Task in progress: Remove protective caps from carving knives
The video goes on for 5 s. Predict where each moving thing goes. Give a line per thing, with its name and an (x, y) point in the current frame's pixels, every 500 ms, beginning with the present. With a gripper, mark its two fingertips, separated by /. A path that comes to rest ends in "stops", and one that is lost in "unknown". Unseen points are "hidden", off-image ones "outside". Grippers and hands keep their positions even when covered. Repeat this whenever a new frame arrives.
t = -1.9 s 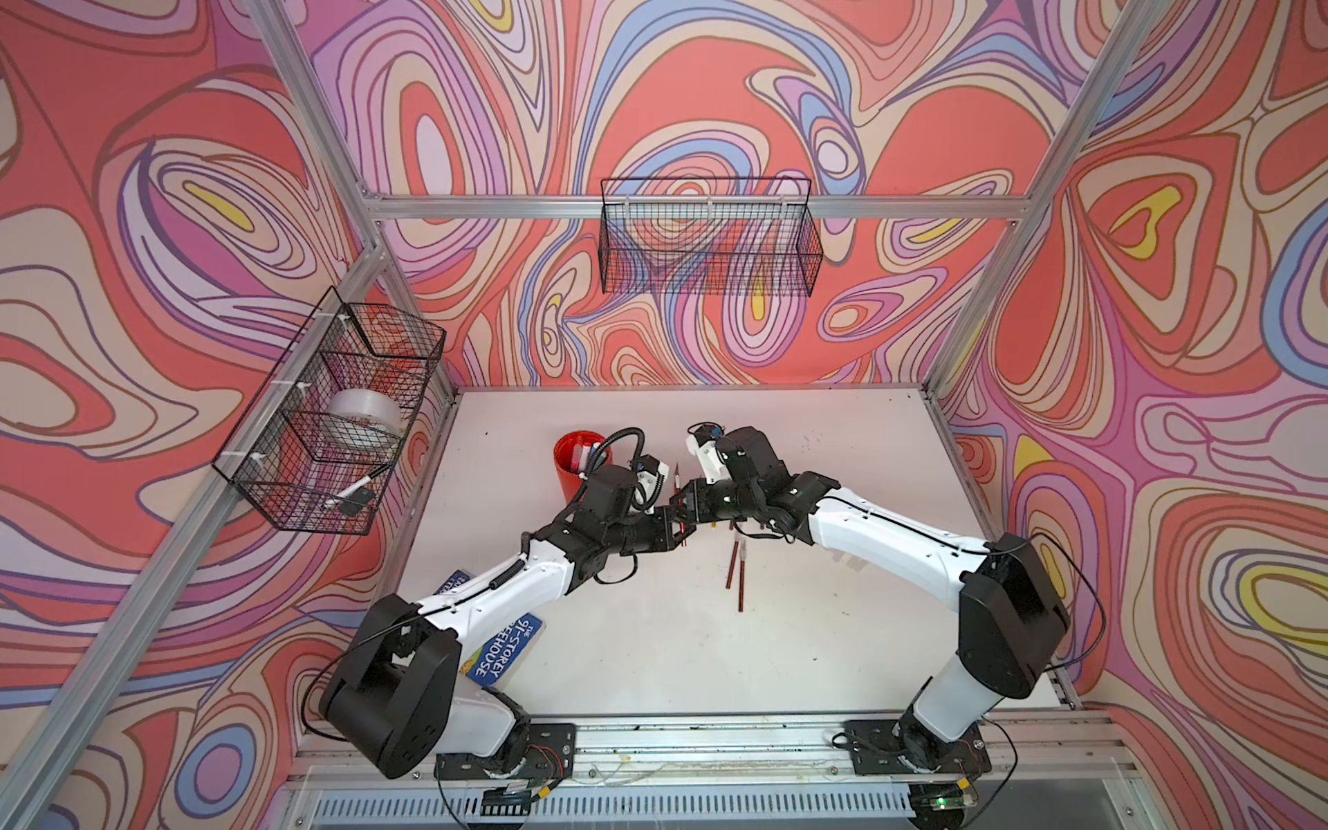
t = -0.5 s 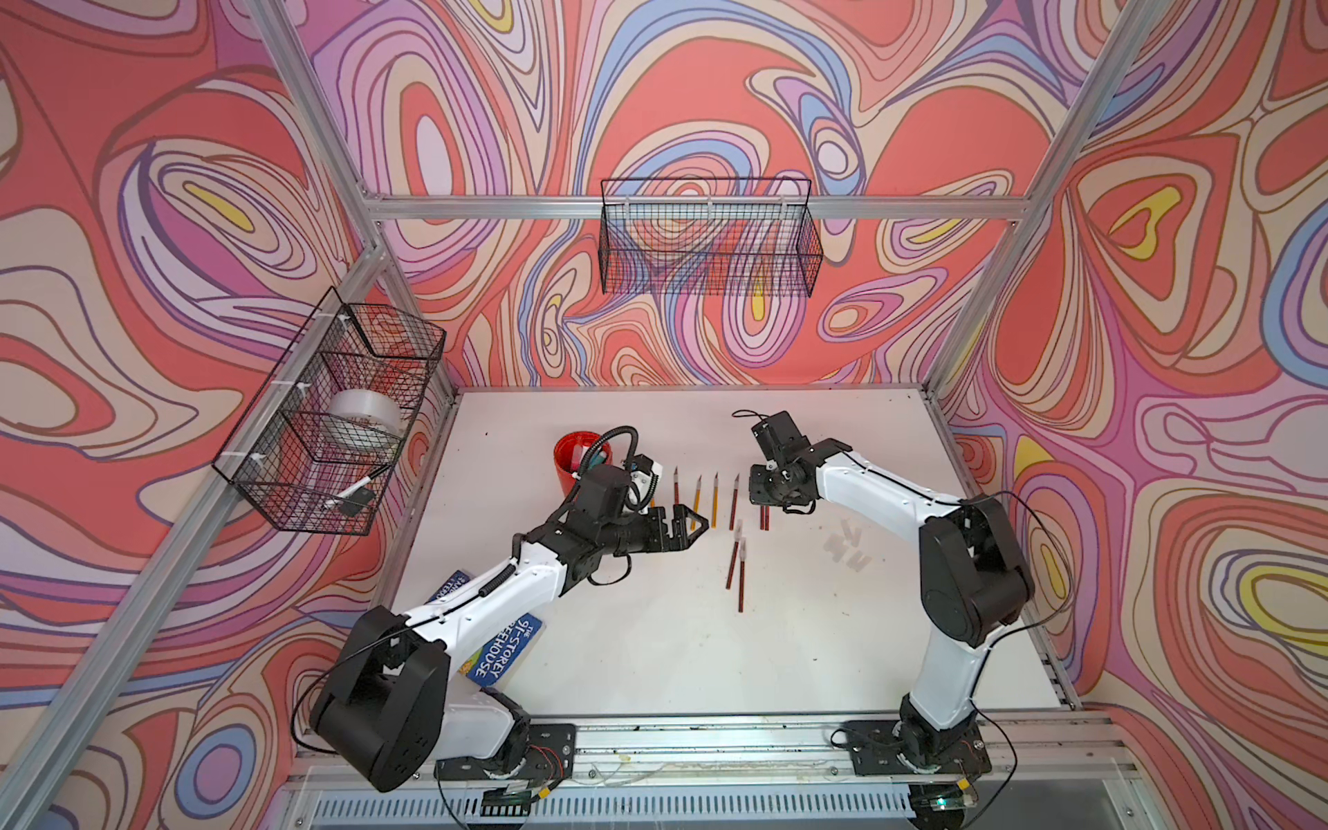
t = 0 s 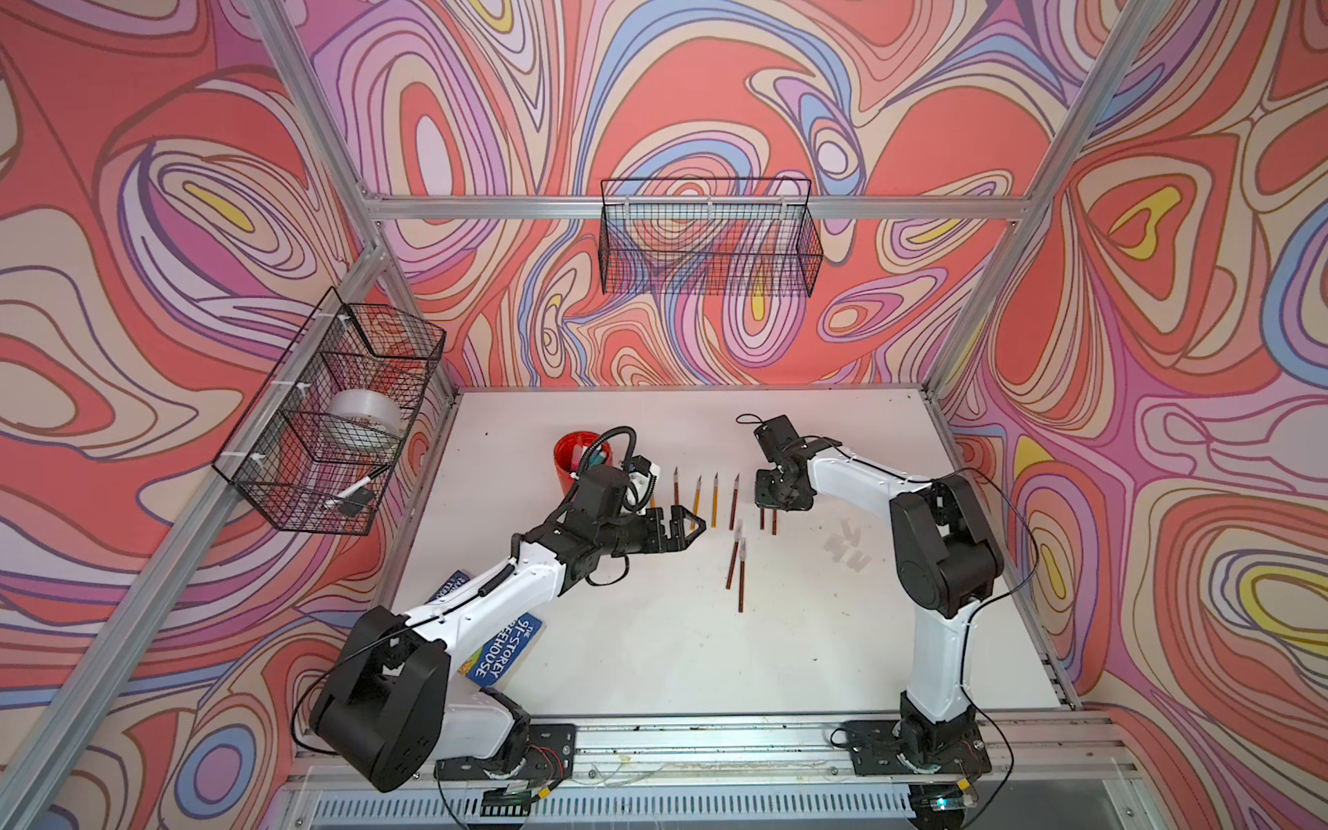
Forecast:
robot's left gripper: (666, 529)/(704, 526) (664, 532)/(702, 527) (664, 532)/(702, 527) (664, 532)/(702, 527) (661, 531)/(700, 527) (677, 528)/(722, 532) (693, 540)/(738, 549) (708, 547)/(739, 554) (718, 549)/(735, 553) stops
robot's right gripper: (772, 500)/(775, 500) (777, 498)/(780, 498) (776, 494)/(782, 495) (772, 493)/(781, 495) (775, 487)/(787, 489) (773, 497)/(784, 499) (783, 511)/(792, 512) (792, 512)/(801, 513) stops

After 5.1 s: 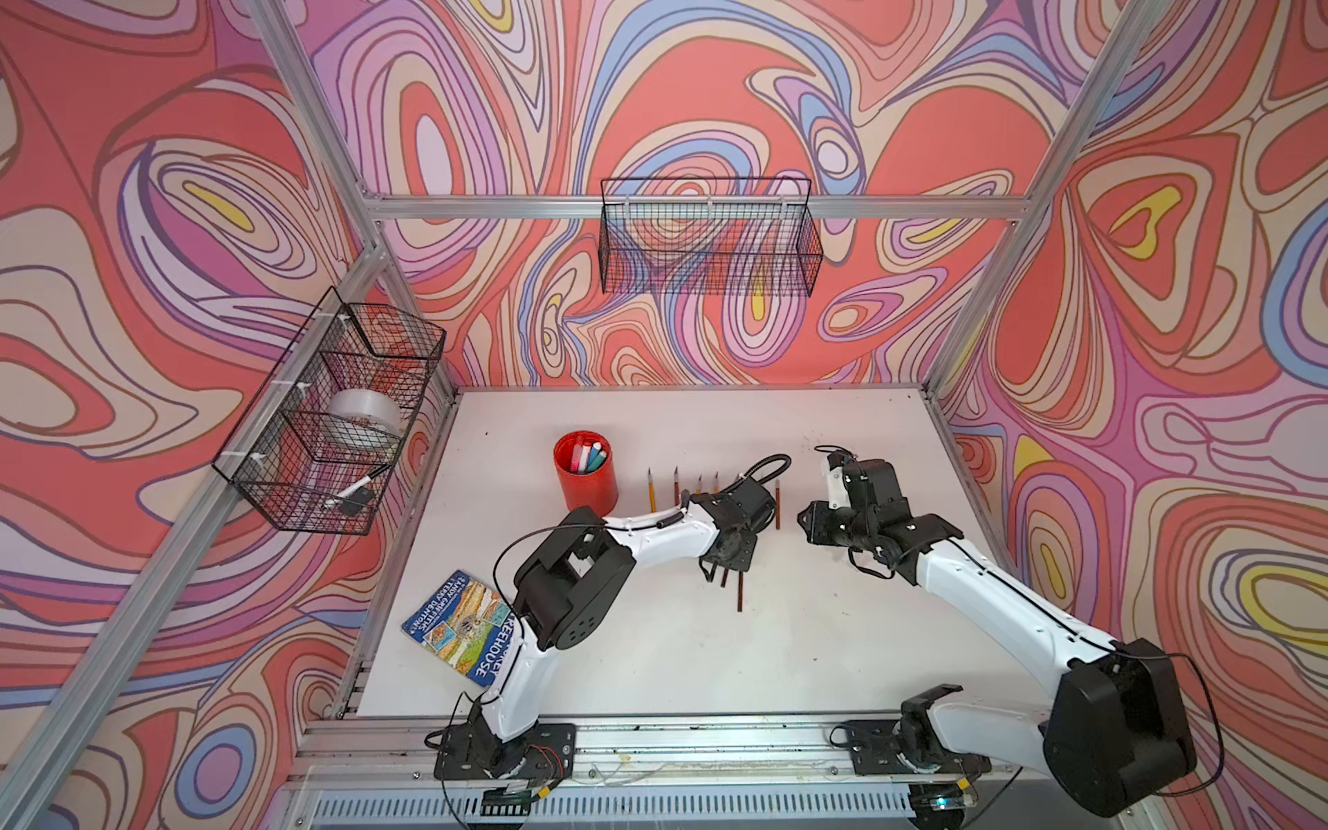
red-handled carving knife: (728, 558) (726, 558) (723, 567) (715, 580) (711, 586) (706, 592) (709, 581) (713, 565) (718, 550) stops
robot's left gripper: (725, 552)/(736, 556) (728, 555)/(734, 557) (726, 568)/(730, 569) (712, 583)/(717, 585) (698, 593)/(704, 594) (703, 595)/(706, 596) (717, 575)/(719, 575) (718, 554)/(721, 554) stops
robot's right gripper: (799, 518)/(807, 519) (798, 519)/(807, 520) (798, 520)/(807, 520) (796, 520)/(805, 521) (793, 523)/(801, 524) (787, 525)/(796, 526) (761, 518)/(771, 519) (742, 511)/(749, 513) (723, 503)/(730, 505) (718, 506)/(722, 507) (715, 500)/(717, 501)

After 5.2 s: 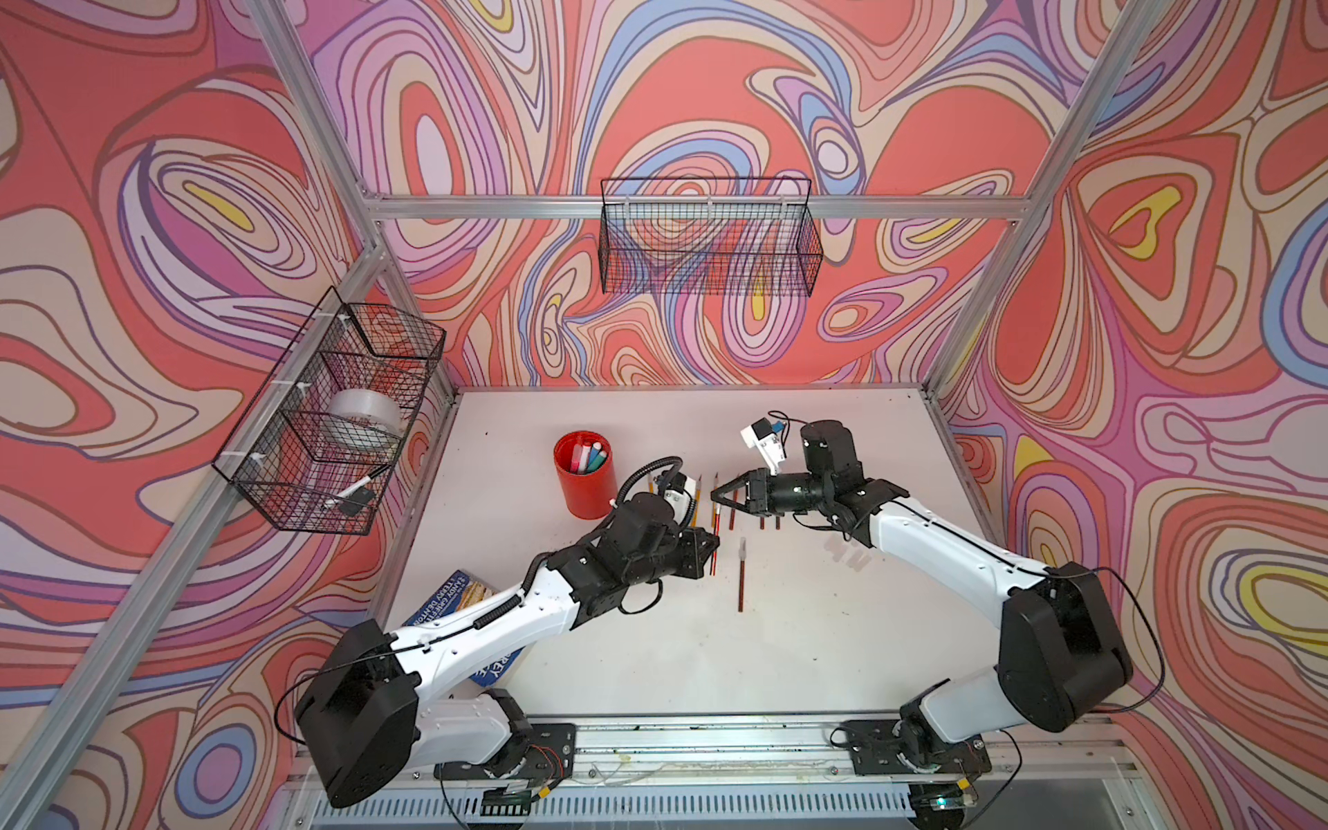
robot's right gripper: (713, 495)/(715, 496) (704, 488)/(707, 489) (702, 481)/(704, 482) (713, 438)/(715, 439) (755, 464)/(757, 465) (804, 522)/(807, 522) (823, 551)/(827, 551) (825, 558)/(835, 560) (808, 537)/(820, 541) (739, 512)/(753, 517) (725, 522)/(728, 523)

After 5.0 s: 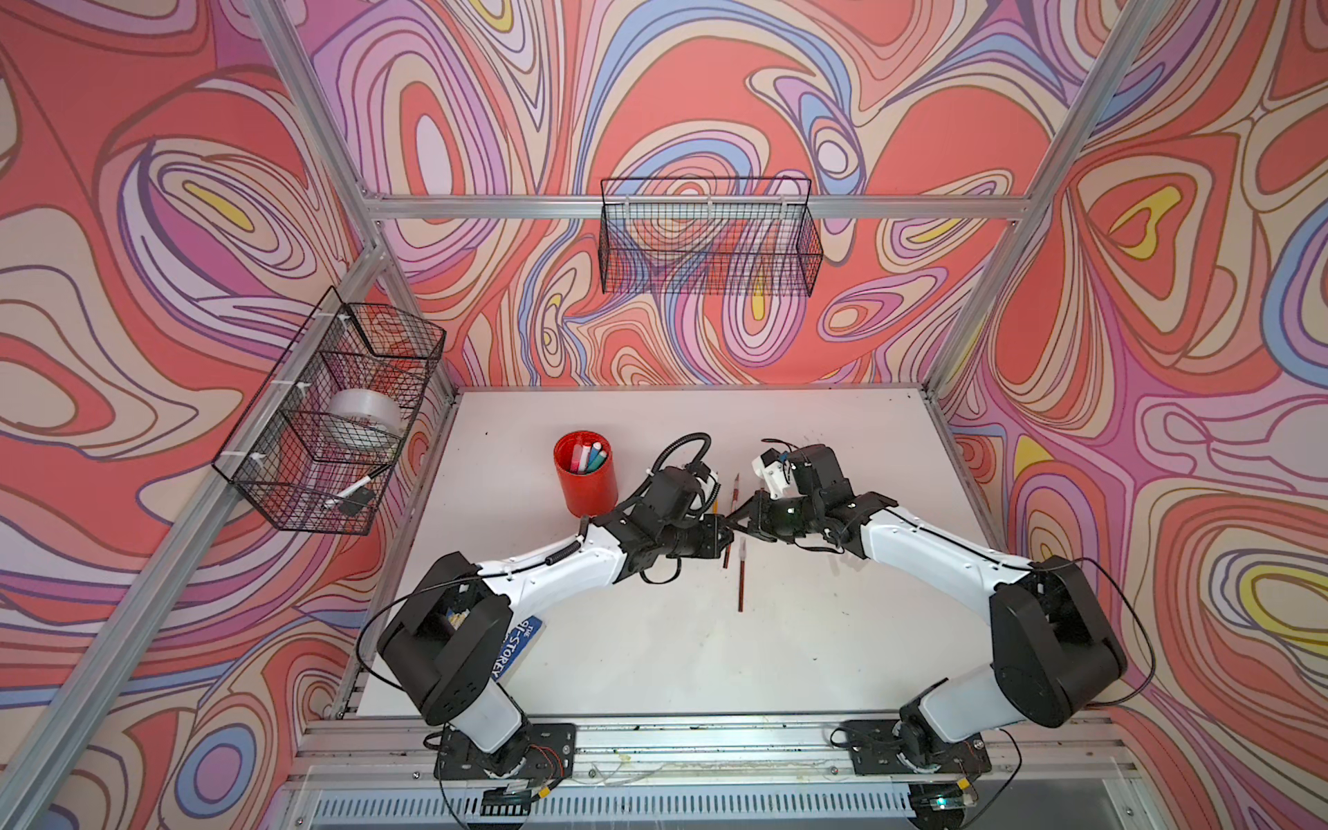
red-handled carving knife: (730, 537) (736, 518) (764, 512) (793, 506) stops
robot's left gripper: (730, 538)/(732, 538) (713, 538)/(746, 539) (688, 540)/(732, 543) (675, 540)/(720, 543) (671, 540)/(716, 541) (671, 543)/(716, 544) (671, 543)/(716, 544) (697, 542)/(746, 553) (716, 556)/(750, 567) (725, 566)/(742, 572) (728, 568)/(745, 574)
robot's right gripper: (725, 522)/(728, 523) (731, 512)/(733, 513) (783, 504)/(786, 504) (792, 496)/(795, 496) (794, 494)/(798, 495) (791, 491)/(800, 493) (792, 496)/(805, 499) (821, 509)/(836, 513) (835, 533)/(843, 535) stops

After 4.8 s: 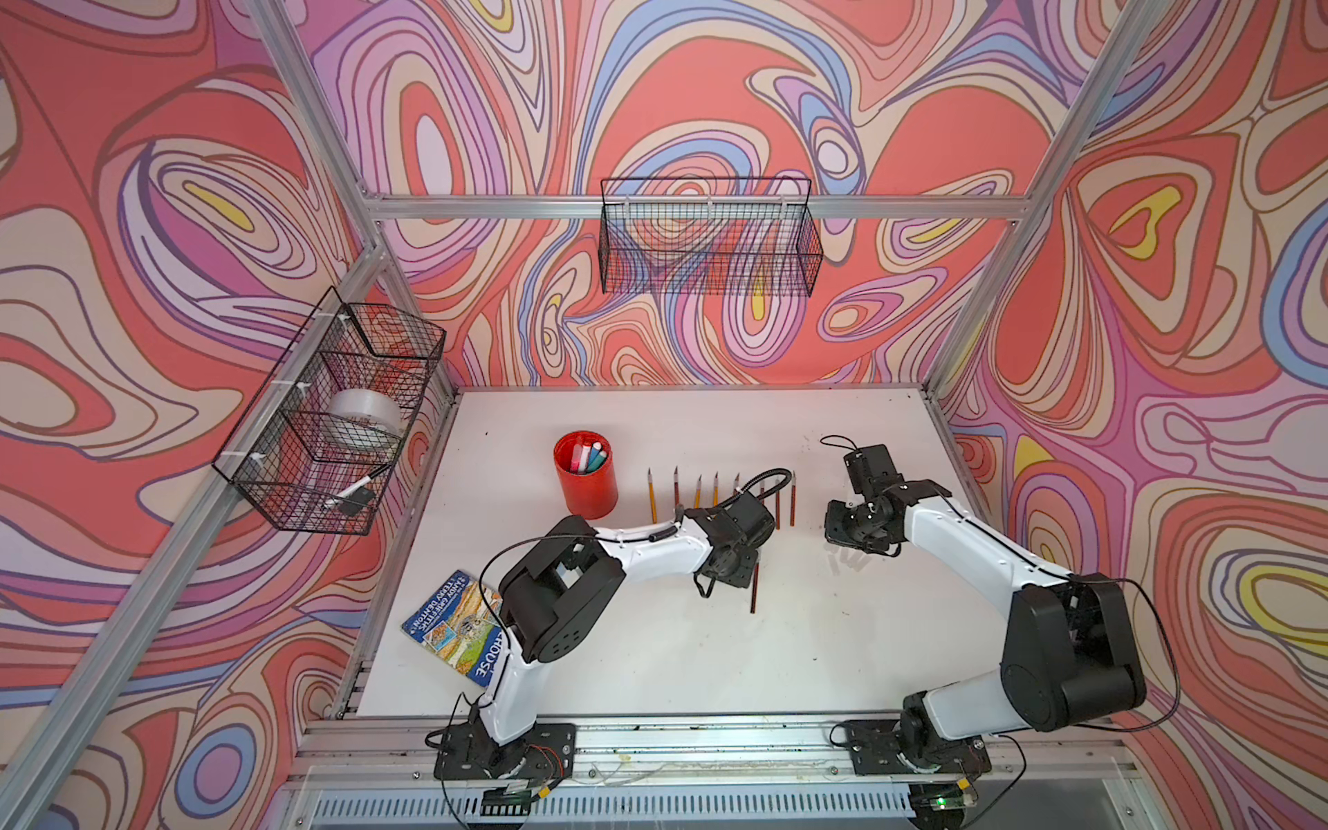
red-handled carving knife: (755, 581) (769, 584) (784, 587) (789, 589) (789, 589) (788, 589) (787, 589) (773, 588) (752, 570) (758, 556) (759, 552)
robot's left gripper: (726, 567)/(741, 572) (741, 575)/(773, 586) (756, 579)/(788, 591) (766, 582)/(797, 595) (765, 583)/(795, 596) (783, 586)/(803, 596) (789, 590)/(791, 591) (770, 593)/(772, 593) (760, 566)/(762, 567) (760, 552)/(762, 552) (763, 547)/(765, 548)
robot's right gripper: (833, 535)/(840, 536) (833, 534)/(840, 536) (833, 535)/(841, 536) (836, 534)/(843, 537) (857, 503)/(862, 508) (860, 499)/(865, 504) (860, 500)/(864, 504) (858, 502)/(863, 507) (834, 506)/(844, 513) (775, 490)/(787, 496) (760, 492)/(773, 498)

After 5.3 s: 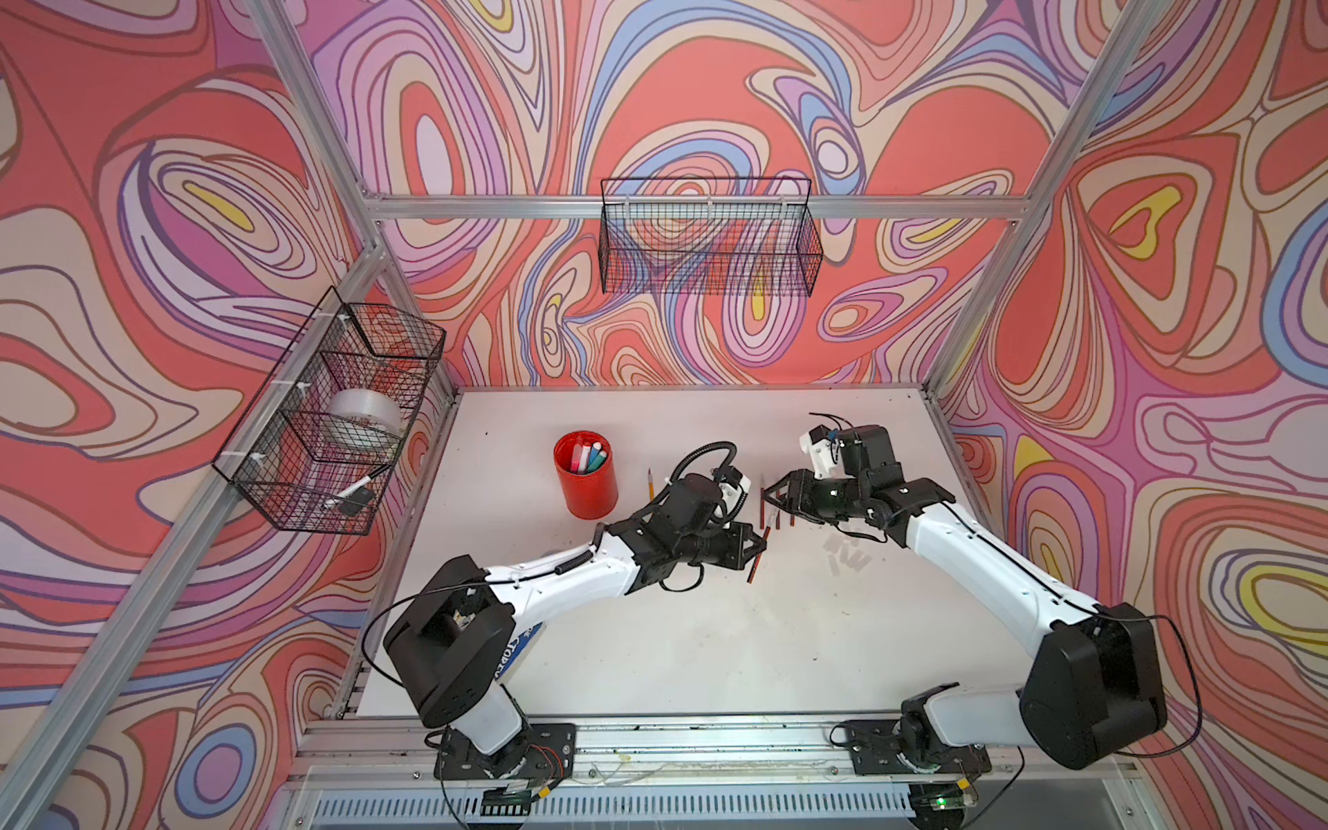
robot's right gripper: (763, 495)/(777, 501) (760, 496)/(773, 502) (760, 501)/(763, 502) (758, 489)/(761, 491) (760, 478)/(764, 480) (792, 447)/(796, 449) (829, 524)/(834, 526) (858, 548)/(863, 550) (855, 563)/(861, 565) (849, 562)/(860, 566) (843, 547)/(856, 552)

